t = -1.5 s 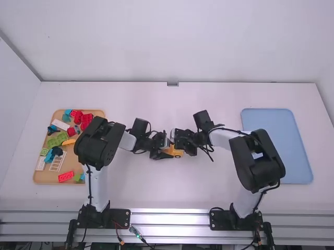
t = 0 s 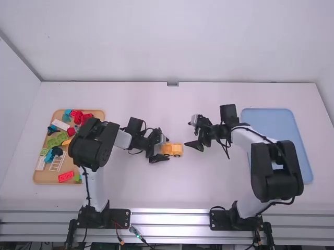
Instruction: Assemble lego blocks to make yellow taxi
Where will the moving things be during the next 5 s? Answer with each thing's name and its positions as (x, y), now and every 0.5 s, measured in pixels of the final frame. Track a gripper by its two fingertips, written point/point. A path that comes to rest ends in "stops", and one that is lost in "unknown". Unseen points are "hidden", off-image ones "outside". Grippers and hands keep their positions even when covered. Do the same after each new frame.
robot's left gripper: (167, 140)/(168, 158) (130, 122)/(141, 134) (94, 134)/(113, 128) (75, 132)/(93, 120) (78, 133)/(92, 119) (80, 140)/(88, 126) (84, 142)/(87, 131) (86, 144)/(88, 133) (87, 142)/(88, 136) (85, 135)/(87, 130) (107, 131)/(109, 127)
robot's right gripper: (185, 144)/(188, 124) (183, 136)/(188, 117) (183, 129)/(190, 110) (185, 127)/(193, 110) stops

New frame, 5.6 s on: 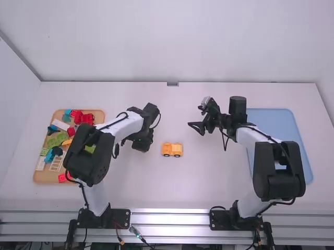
robot's left gripper: (144, 152)/(146, 147) (149, 152)/(151, 146) (148, 159)/(151, 141) (141, 146)/(151, 129) (135, 109)/(153, 118) (150, 125)/(145, 144) (153, 133)/(149, 153) (148, 136)/(150, 155) (149, 138)/(149, 157) (149, 143)/(149, 153) (149, 146)/(149, 152)

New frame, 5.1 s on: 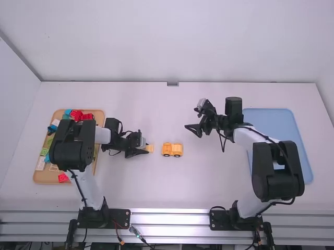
small yellow lego brick: (149, 148) (151, 144) (153, 139) (159, 142) (166, 145) (167, 146) (169, 146) stops
robot's left gripper: (149, 146)/(149, 152) (149, 142)/(150, 148) (153, 136)/(154, 141) (162, 142)/(161, 147) (165, 143)/(165, 148) (171, 142)/(171, 147) (171, 142)/(171, 148) (172, 140)/(171, 153) (172, 140)/(171, 151) (175, 144)/(175, 144) (174, 149)/(174, 149)
robot's right gripper: (185, 126)/(194, 110) (185, 139)/(190, 121) (174, 155)/(175, 136) (172, 157)/(173, 140) (173, 154)/(174, 143) stops

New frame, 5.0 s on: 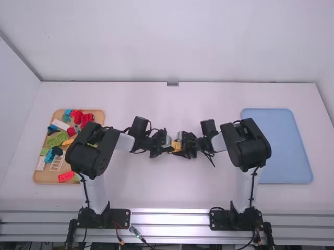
robot's left gripper: (174, 149)/(174, 149) (174, 151)/(174, 151) (173, 144)/(173, 144) (174, 145)/(174, 145) (174, 145)/(174, 145) (171, 137)/(171, 137) (138, 108)/(152, 120) (124, 114)/(142, 118) (95, 117)/(116, 112) (62, 132)/(80, 119) (68, 139)/(81, 123)
robot's right gripper: (174, 153)/(175, 142) (174, 154)/(174, 143) (174, 154)/(174, 143) (174, 154)/(174, 143) (174, 154)/(175, 143) (174, 154)/(175, 143) (174, 157)/(175, 139) (185, 152)/(191, 134) (190, 139)/(198, 119) stops

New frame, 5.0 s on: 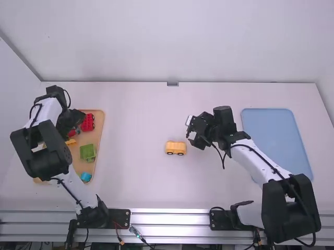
curved yellow lego roof piece: (69, 142) (69, 142) (69, 142) (69, 142) hidden hidden hidden hidden hidden (160, 109) (161, 110)
robot's left gripper: (68, 139)/(81, 123) (65, 145)/(75, 128) (68, 148)/(73, 135) (72, 149)/(75, 138) (71, 147)/(73, 140) (73, 145)/(74, 140) (74, 144)/(75, 141) (70, 131)/(71, 127) (132, 109)/(135, 108) (157, 113)/(161, 114) (161, 112)/(165, 113)
robot's right gripper: (189, 139)/(197, 118) (189, 139)/(197, 118) (189, 139)/(197, 119) (190, 140)/(197, 120) (189, 140)/(197, 120) (189, 140)/(197, 120) (189, 140)/(196, 120) (181, 123)/(195, 105) (174, 110)/(183, 96) (157, 120)/(164, 109) (163, 118)/(170, 108)

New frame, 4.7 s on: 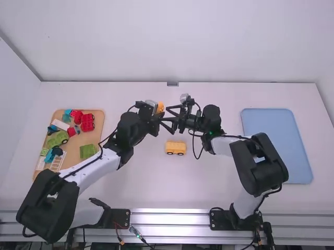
curved yellow lego roof piece: (160, 109) (162, 110) (165, 112) (166, 112) (168, 112) (169, 113) (179, 118) (192, 125) (208, 145) (209, 154) hidden
robot's left gripper: (160, 111)/(164, 113) (161, 112)/(164, 114) (166, 116)/(169, 118) (165, 115)/(168, 117) (168, 116)/(171, 119) (165, 114)/(174, 120) (152, 113)/(171, 123) (136, 115)/(155, 122) (126, 111)/(143, 117) stops
robot's right gripper: (158, 119)/(166, 108) (172, 115)/(179, 105) (165, 116)/(172, 106) (162, 113)/(168, 107) (163, 111)/(167, 108) (163, 111)/(166, 108) (174, 110)/(178, 108) (187, 123)/(192, 120) (201, 145)/(203, 140) (201, 155)/(202, 150) (195, 151)/(196, 146)

